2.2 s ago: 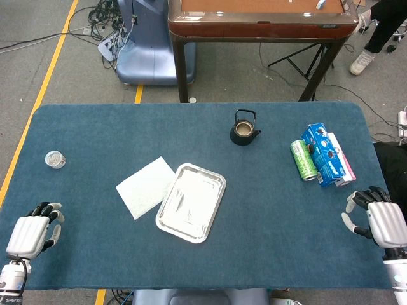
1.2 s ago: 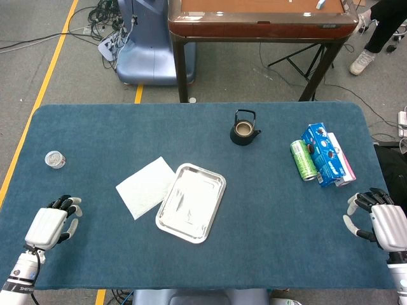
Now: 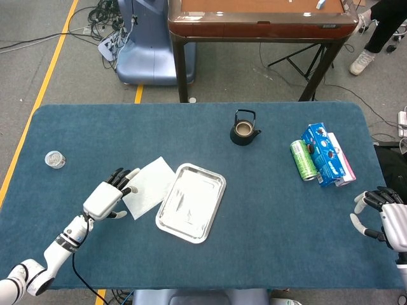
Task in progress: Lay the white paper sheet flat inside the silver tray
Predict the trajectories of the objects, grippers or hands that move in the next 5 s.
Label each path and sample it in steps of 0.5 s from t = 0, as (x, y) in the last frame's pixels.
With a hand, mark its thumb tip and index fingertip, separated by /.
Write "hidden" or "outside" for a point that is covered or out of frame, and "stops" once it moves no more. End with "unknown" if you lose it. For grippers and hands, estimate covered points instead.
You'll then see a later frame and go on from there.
white paper sheet: (147, 187) (147, 187) (147, 187) (147, 187) (147, 187) (147, 187) (149, 186) (150, 184) (149, 183) (144, 179) (139, 174)
left robot hand: (126, 213)/(136, 192) (123, 210)/(134, 193) (121, 211)/(131, 194) (121, 210)/(132, 194) (124, 209)/(134, 194) (127, 208)/(134, 195) (130, 205)/(134, 195) (131, 200)/(132, 196) (130, 196)/(132, 193) (124, 187)/(126, 183) (117, 176)/(118, 172)

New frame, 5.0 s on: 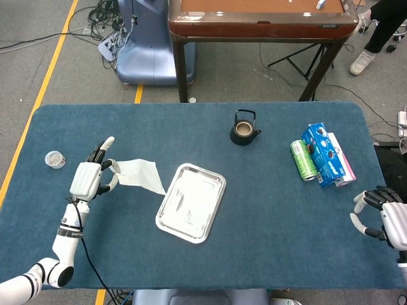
white paper sheet: (139, 174) (152, 179) (169, 186) (175, 198) (177, 201) (176, 203) (178, 206) (181, 208) (185, 207) (189, 202) (191, 197)
left robot hand: (117, 176)/(118, 172) (128, 174)/(130, 171) (139, 185)/(141, 181) (142, 201)/(144, 197) (146, 208)/(147, 204) (144, 214)/(146, 210) (147, 222)/(148, 218) (153, 227)/(154, 223) (158, 227)/(160, 223) (162, 228)/(167, 219) (164, 230)/(172, 215)
right robot hand: (352, 214)/(356, 212) (351, 214)/(355, 212) (352, 214)/(357, 212) (352, 214)/(356, 212) (353, 214)/(358, 211) (358, 213)/(363, 211) (364, 212)/(369, 210) (367, 211)/(371, 209) (368, 211)/(373, 209) (371, 210)/(375, 208) (372, 210)/(376, 208)

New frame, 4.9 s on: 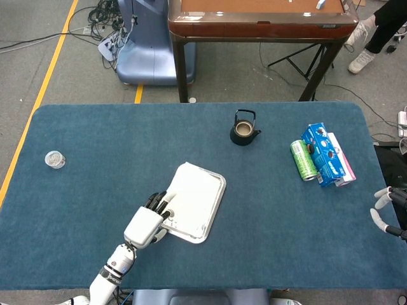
left robot hand: (165, 231)/(172, 215) (160, 229)/(169, 211) (160, 227)/(174, 210) (163, 228)/(180, 209) (163, 226)/(178, 208) (162, 227)/(175, 211) (164, 230)/(177, 215) (166, 232)/(180, 218) (166, 232)/(181, 216) (158, 225)/(172, 206) (128, 212)/(137, 194)

